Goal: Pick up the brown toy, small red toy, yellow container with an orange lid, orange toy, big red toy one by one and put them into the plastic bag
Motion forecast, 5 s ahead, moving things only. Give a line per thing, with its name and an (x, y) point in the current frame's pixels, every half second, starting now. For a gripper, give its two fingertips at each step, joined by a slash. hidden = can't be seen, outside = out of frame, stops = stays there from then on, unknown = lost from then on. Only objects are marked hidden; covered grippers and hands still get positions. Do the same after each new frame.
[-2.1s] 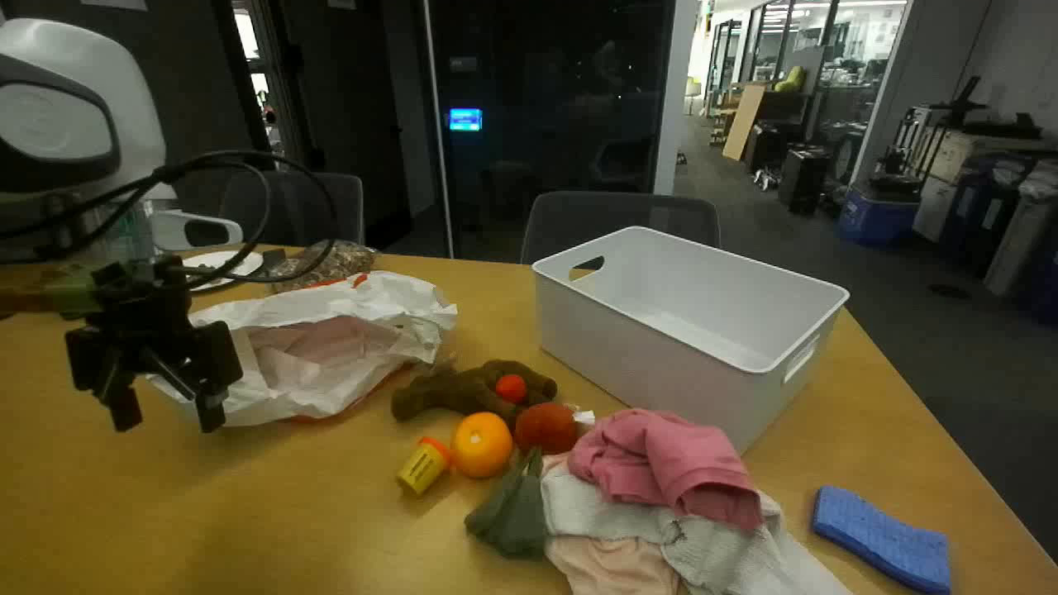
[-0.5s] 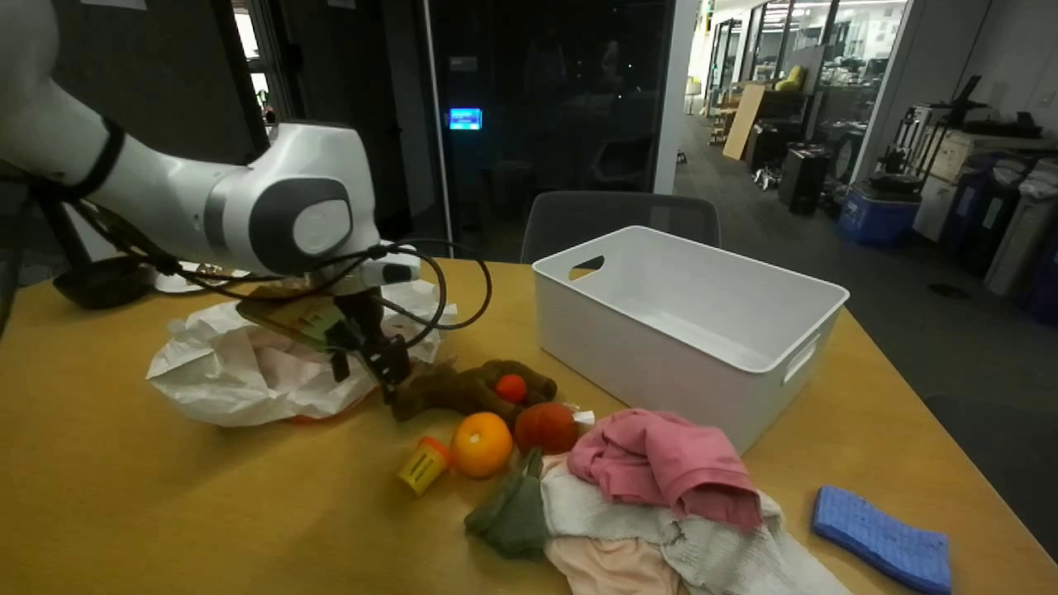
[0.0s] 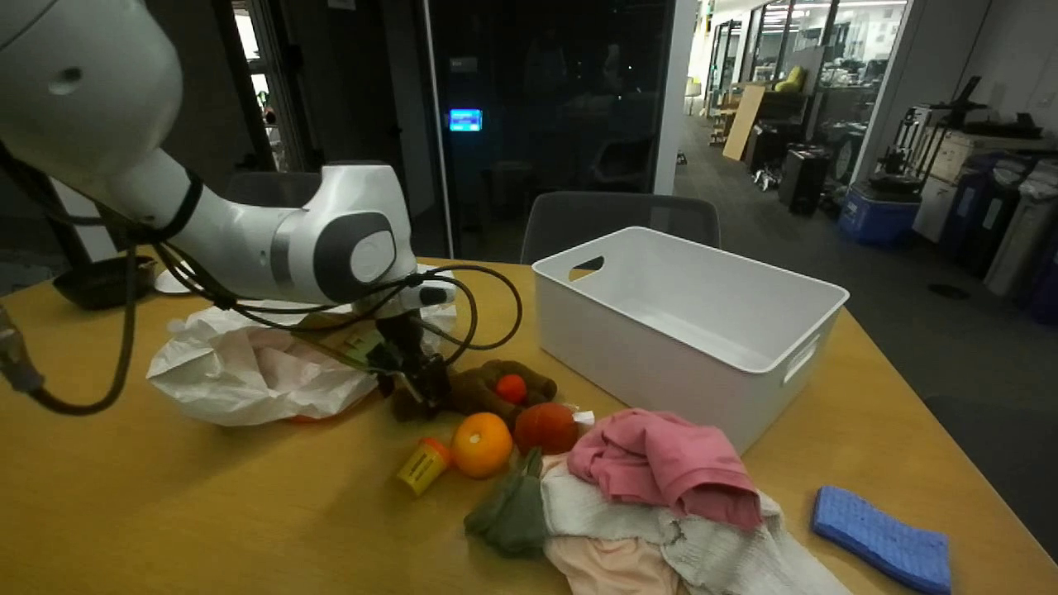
brown plush animal: (474, 393) (474, 393) (452, 379) (428, 363) (353, 319) (277, 314) (260, 322) (274, 334) (287, 346) (306, 349) (328, 348)
small red toy strawberry: (511, 388) (511, 388) (492, 420) (472, 454) (476, 450) (476, 454) stops
orange toy fruit: (481, 445) (481, 445) (463, 468) (444, 493) (440, 501) stops
white plastic bag: (302, 349) (302, 349) (302, 349) (302, 349) (302, 349) (302, 349) (303, 349) (306, 350) (308, 352) (315, 351) (325, 348)
gripper: (432, 417)/(390, 398) (428, 416)/(406, 406) (416, 415)/(408, 411) (381, 361)/(373, 358) (302, 307)/(291, 305) (216, 304)/(202, 304) (223, 325)/(209, 326) (233, 343)/(220, 342) (232, 352)/(219, 350) (253, 369)/(241, 367) (277, 357)/(265, 357)

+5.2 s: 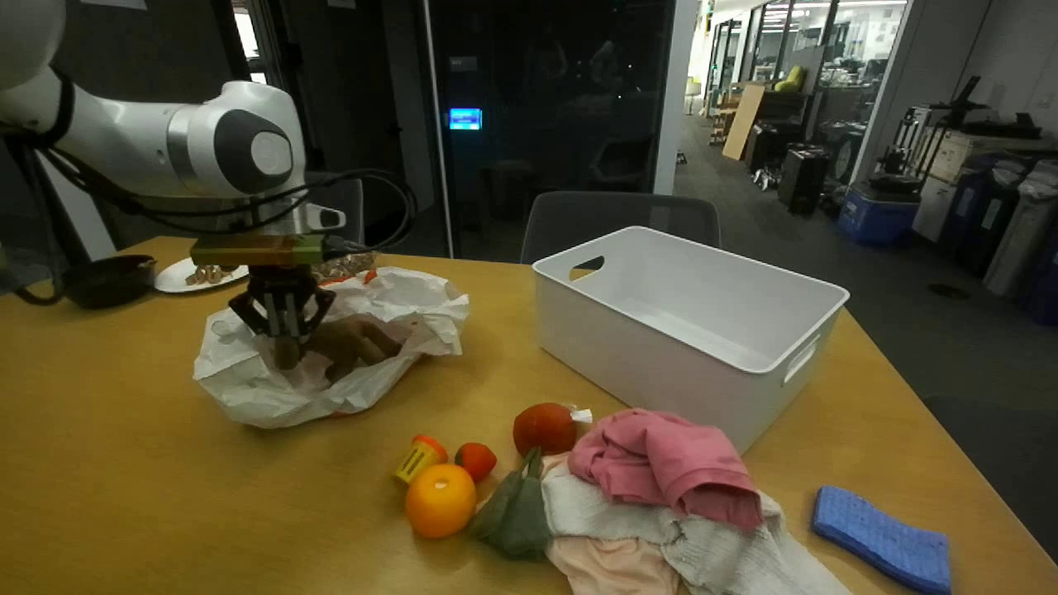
small red toy strawberry: (476, 461) (476, 461) (476, 461) (476, 461) (476, 461) (476, 461) (476, 461) (476, 461) (472, 453) (466, 442) (425, 370)
white plastic bag: (329, 347) (352, 339) stops
gripper: (300, 359)/(289, 360) (326, 369)/(315, 370) (329, 359)/(285, 363) (304, 358)/(234, 354) (369, 326)/(307, 320) (430, 361)/(380, 345) (472, 416)/(437, 381) (469, 452)/(444, 414) (478, 483)/(457, 447) (475, 473)/(463, 453) (444, 374)/(428, 363)

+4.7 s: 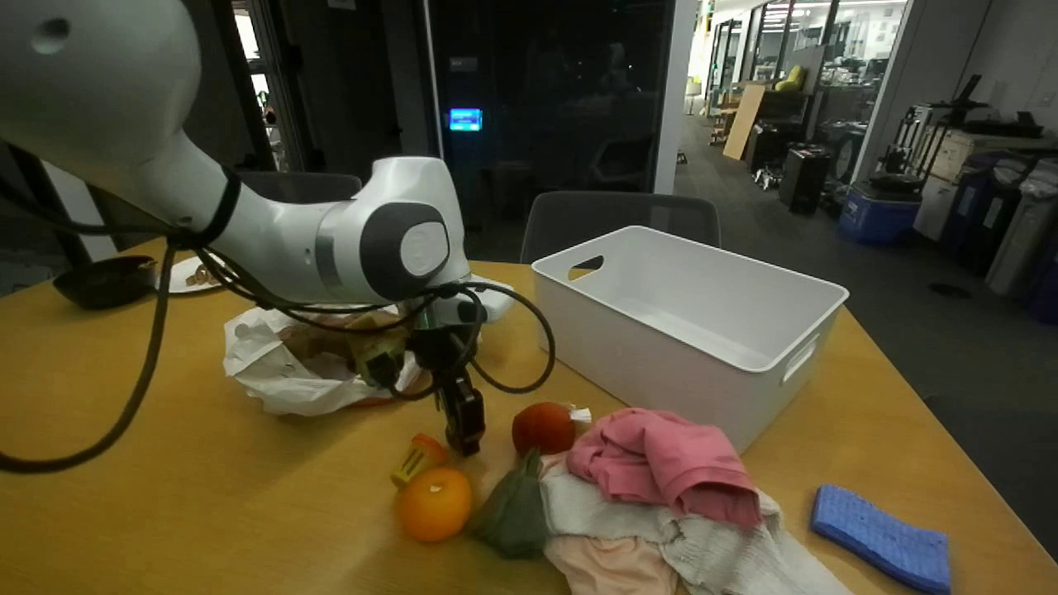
small red toy strawberry: (465, 438) (405, 336) (399, 326) (407, 331) (395, 336) (384, 339) (384, 340) (384, 340) hidden hidden hidden
yellow container with orange lid: (418, 461) (420, 461) (420, 461) (420, 461) (420, 461) (420, 461) (420, 461) (420, 462) (421, 464) (420, 464) (404, 430)
gripper: (472, 457)/(460, 438) (417, 337)/(400, 329) (400, 336)/(382, 333) (426, 343)/(406, 344) (397, 327)/(375, 330) (403, 324)/(365, 327) (381, 331)/(341, 329) (410, 399)/(376, 382) (424, 461)/(394, 433) (437, 480)/(413, 458) (422, 456)/(406, 442)

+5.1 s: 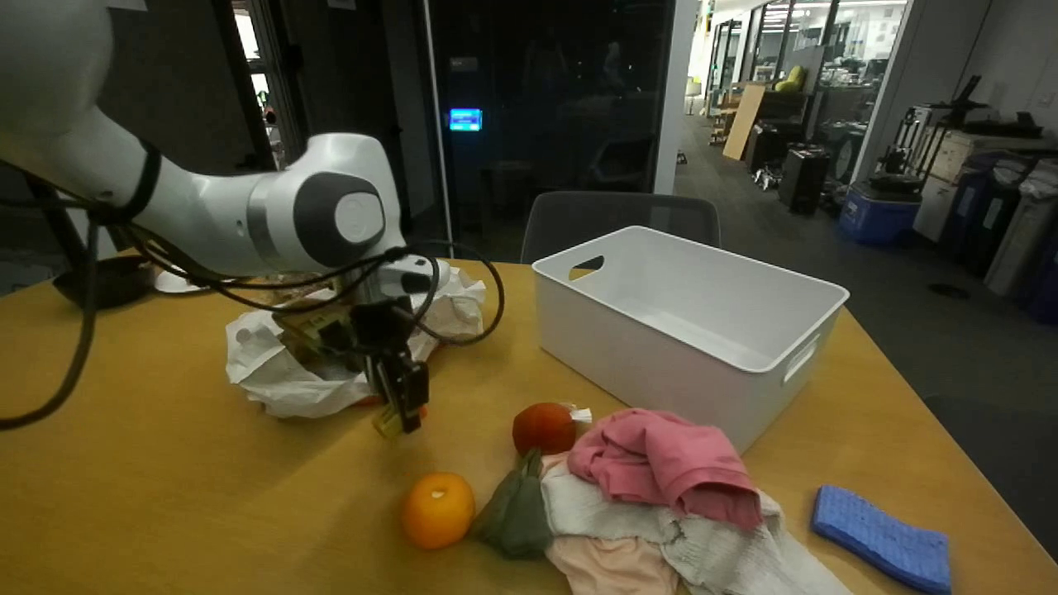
yellow container with orange lid: (398, 416) (377, 337) (391, 338) (400, 336) (406, 325) (420, 329) (418, 329) (418, 329) hidden hidden hidden
orange toy fruit: (438, 511) (438, 511) (438, 511) (438, 511) (438, 511) (438, 511) (438, 511) (438, 511) (438, 511) (436, 509) (421, 462)
gripper: (413, 429)/(396, 418) (393, 339)/(374, 337) (406, 344)/(386, 345) (423, 336)/(404, 341) (417, 323)/(398, 329) (416, 315)/(377, 324) (397, 318)/(355, 324) (395, 390)/(356, 386) (410, 503)/(386, 474) (432, 525)/(415, 486) (441, 525)/(427, 493)

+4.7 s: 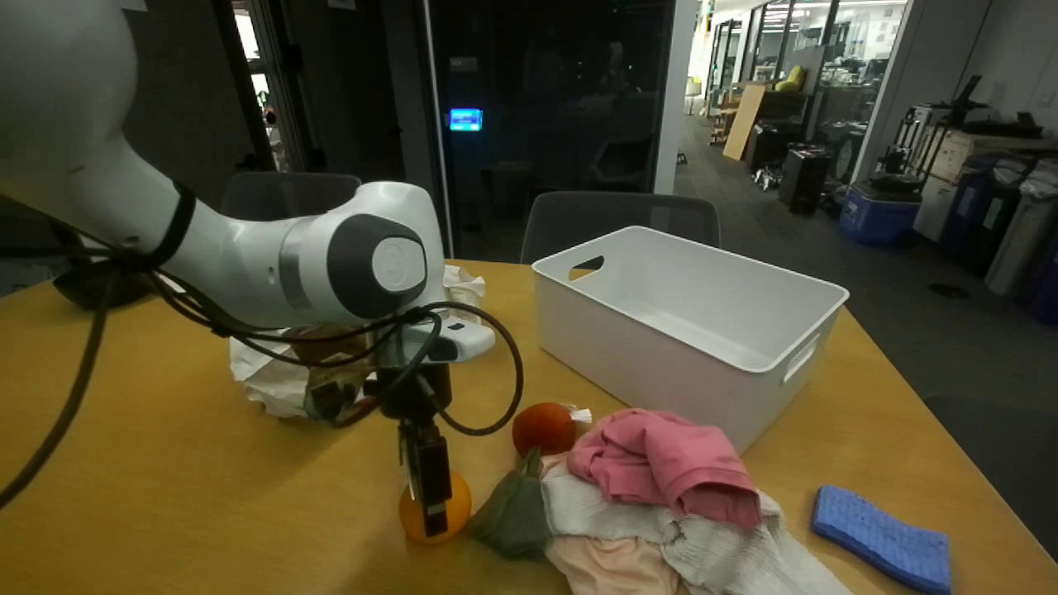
orange toy fruit: (435, 507) (408, 422) (378, 340) (360, 321) (395, 326) (381, 317) (363, 314) (367, 319) stops
gripper: (438, 532)/(423, 496) (438, 488)/(422, 460) (389, 353)/(366, 341) (369, 326)/(339, 322) (415, 336)/(383, 339) (405, 323)/(372, 330) (378, 310)/(340, 317) (384, 307)/(341, 314) (393, 288)/(349, 292) (452, 365)/(417, 355) (494, 434)/(471, 409)

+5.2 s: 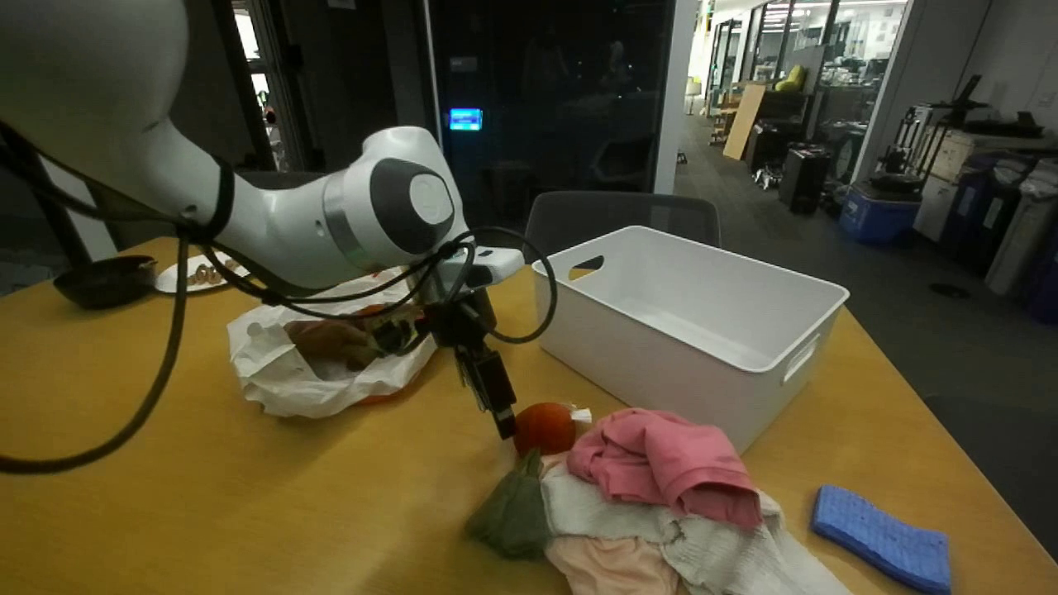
big red plush radish with green leaves: (527, 478) (529, 478) (531, 473) (499, 420) (413, 322) (357, 324) (361, 344) (364, 341) stops
gripper: (511, 436)/(489, 411) (544, 438)/(528, 417) (552, 429)/(547, 422) (529, 373)/(527, 371) (417, 275)/(414, 274) (354, 288)/(351, 286) (354, 317)/(349, 316) (349, 311)/(344, 312) (350, 316)/(336, 317) (362, 293)/(321, 297) (409, 281)/(365, 277)

